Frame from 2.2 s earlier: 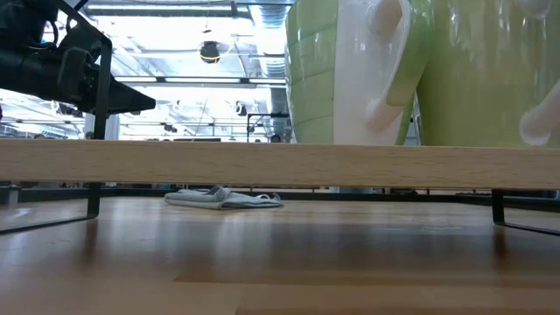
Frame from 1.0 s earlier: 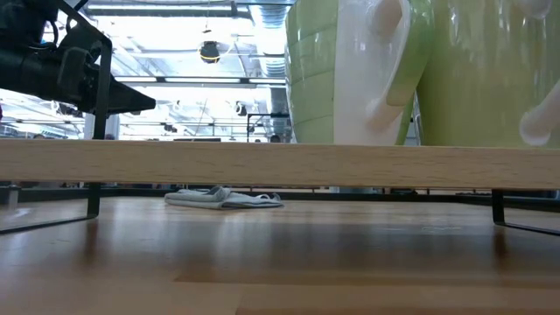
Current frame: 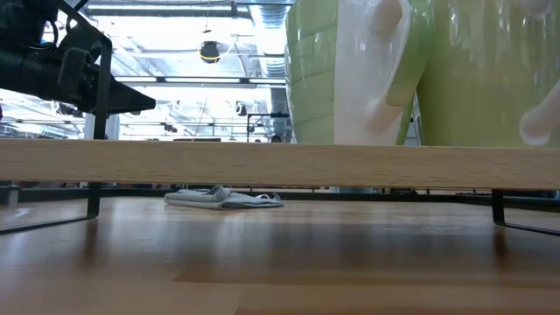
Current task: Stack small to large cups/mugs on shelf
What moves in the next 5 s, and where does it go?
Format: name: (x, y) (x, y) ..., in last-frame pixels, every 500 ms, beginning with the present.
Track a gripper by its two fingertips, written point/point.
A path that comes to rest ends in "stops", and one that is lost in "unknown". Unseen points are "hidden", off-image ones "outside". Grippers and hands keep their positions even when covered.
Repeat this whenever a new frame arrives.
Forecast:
lavender cup: hidden hidden hidden hidden hidden hidden hidden hidden (329, 123) (319, 127) (310, 134)
robot's right gripper: outside outside outside outside (512, 112)/(512, 112) (466, 117)/(466, 117) (387, 106)/(387, 106) (337, 92)/(337, 92) (331, 123)/(331, 123) (321, 142)/(321, 142) (322, 139)/(322, 139)

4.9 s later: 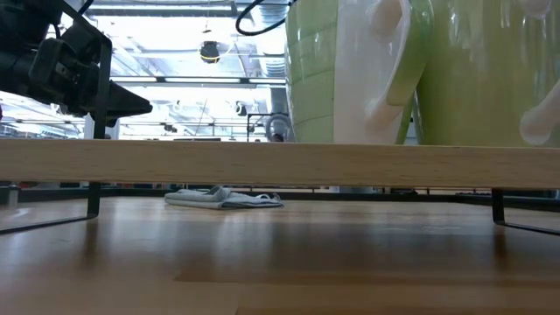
lavender cup: (310, 131) (312, 147) (314, 164) (316, 174) (317, 175) (317, 175) (316, 175) (316, 175) (312, 175) stops
robot's right gripper: (318, 137)/(318, 137) (327, 155)/(327, 155) (323, 160)/(323, 160) (319, 159)/(319, 160) (318, 159)/(319, 160) (318, 159)/(318, 160) (317, 159)/(318, 160) (306, 156)/(308, 158) (292, 151)/(296, 154) (284, 147)/(287, 151) (271, 141)/(274, 144)

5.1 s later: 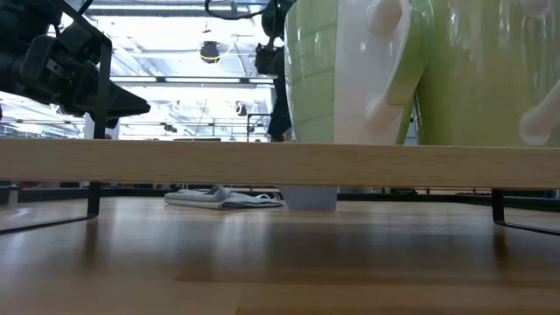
lavender cup: (309, 175) (309, 175) (309, 175) (309, 175) (309, 175) (309, 175) (309, 175) (307, 175) (299, 174) stops
robot's left gripper: (150, 109)/(147, 106) (150, 109)/(147, 106) (148, 108)/(144, 105) (147, 108)/(143, 105) (147, 109)/(143, 105) (147, 109)/(143, 105) (147, 109)/(143, 105) (147, 109)/(143, 105) (147, 109)/(143, 105) (148, 109)/(145, 106) (151, 95)/(147, 92)
robot's right gripper: (269, 137)/(272, 141) (277, 107)/(279, 113) (310, 104)/(312, 109) (331, 55)/(336, 60) (363, 62)/(369, 66) (363, 121)/(369, 123) (357, 157)/(361, 159) (337, 151)/(340, 156) (319, 144)/(324, 149) (315, 132)/(320, 136) (340, 67)/(345, 71)

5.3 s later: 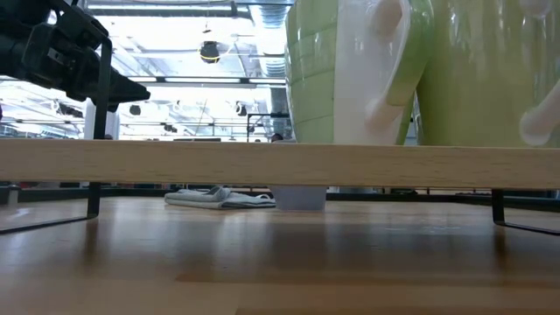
robot's left gripper: (151, 94)/(147, 91) (151, 94)/(148, 91) (151, 95)/(148, 92) (151, 95)/(148, 92) (150, 98)/(147, 96) (149, 104)/(146, 101) (145, 115)/(142, 113) (144, 115)/(141, 114) (149, 110)/(146, 108) (151, 70)/(148, 66) (151, 78)/(147, 73)
robot's right gripper: (364, 62)/(369, 66) (390, 77)/(394, 83) (399, 103)/(401, 108) (403, 122)/(405, 127) (411, 127)/(412, 132) (412, 116)/(413, 122) (416, 110)/(417, 117) (423, 97)/(423, 104) stops

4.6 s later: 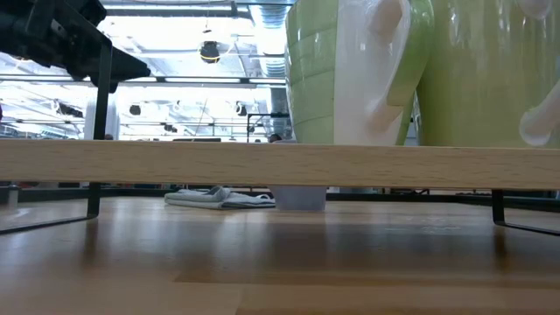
robot's left gripper: (151, 71)/(148, 68) (151, 82)/(146, 76) (152, 86)/(145, 80) (154, 82)/(143, 71) (179, 75)/(167, 68) (216, 78)/(202, 73) (249, 96)/(236, 92) (279, 114)/(270, 109) (288, 124)/(285, 118) (286, 126)/(285, 120) (290, 123)/(291, 115)
robot's right gripper: (424, 95)/(424, 104) (424, 95)/(424, 104) (424, 95)/(424, 104) (424, 95)/(424, 104) (424, 95)/(424, 104) (424, 95)/(424, 104) (424, 95)/(424, 104) (424, 95)/(424, 104) (421, 108)/(421, 116) stops

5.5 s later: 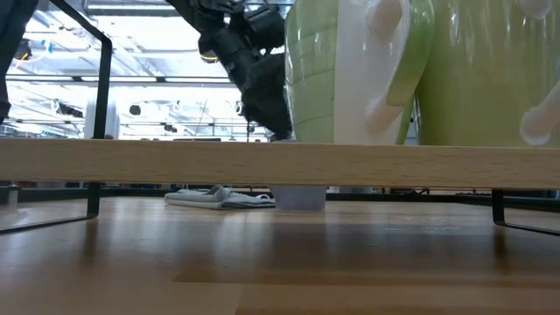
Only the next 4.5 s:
lavender cup: (297, 174) (297, 174) (294, 174) (286, 174) (281, 174) (280, 174) (281, 173) (281, 173) (280, 162) (277, 133)
robot's left gripper: (287, 136)/(291, 129) (287, 156)/(292, 150) (286, 163)/(290, 159) (287, 162)/(289, 160) (287, 161)/(288, 160) (288, 161)/(288, 161) (286, 161)/(286, 161) (286, 161)/(286, 161) (281, 162)/(281, 162) (278, 142)/(278, 142)

